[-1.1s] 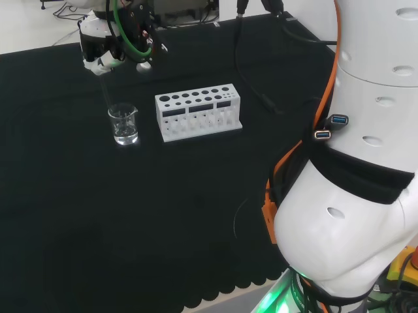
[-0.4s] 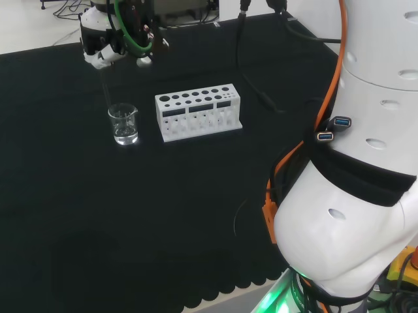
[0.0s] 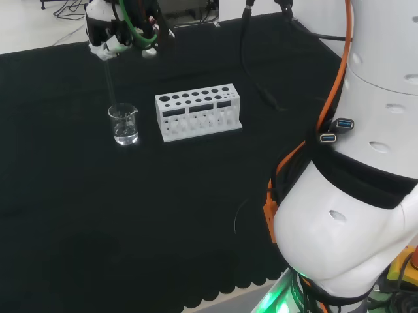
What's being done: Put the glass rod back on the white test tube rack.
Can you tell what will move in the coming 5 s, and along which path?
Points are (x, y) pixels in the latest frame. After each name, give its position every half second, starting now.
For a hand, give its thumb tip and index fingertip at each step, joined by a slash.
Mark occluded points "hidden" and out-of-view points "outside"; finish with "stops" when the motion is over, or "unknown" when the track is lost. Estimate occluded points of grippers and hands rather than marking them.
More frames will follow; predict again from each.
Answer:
clear glass rod: (110, 84) (121, 69) (140, 55) (151, 56) (162, 56) (168, 58) (168, 60) (166, 62) stops
five-fingered robot hand: (105, 56)/(95, 51) (116, 40)/(106, 35) (138, 27)/(129, 22) (149, 28)/(141, 23) (161, 30)/(152, 24) (168, 31)/(159, 26) (167, 33)/(158, 28) (164, 36)/(155, 30) stops

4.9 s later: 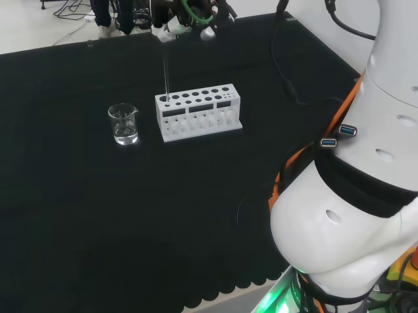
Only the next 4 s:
clear glass rod: (166, 63) (165, 63) (167, 65) (167, 71) (166, 78) (166, 84) (168, 89) stops
five-fingered robot hand: (165, 38)/(156, 32) (163, 38)/(155, 32) (167, 38)/(158, 33) (167, 45)/(158, 40) (165, 52)/(156, 47) (165, 58)/(157, 53) (168, 63)/(161, 58) (169, 64)/(159, 56) (171, 63)/(151, 38)

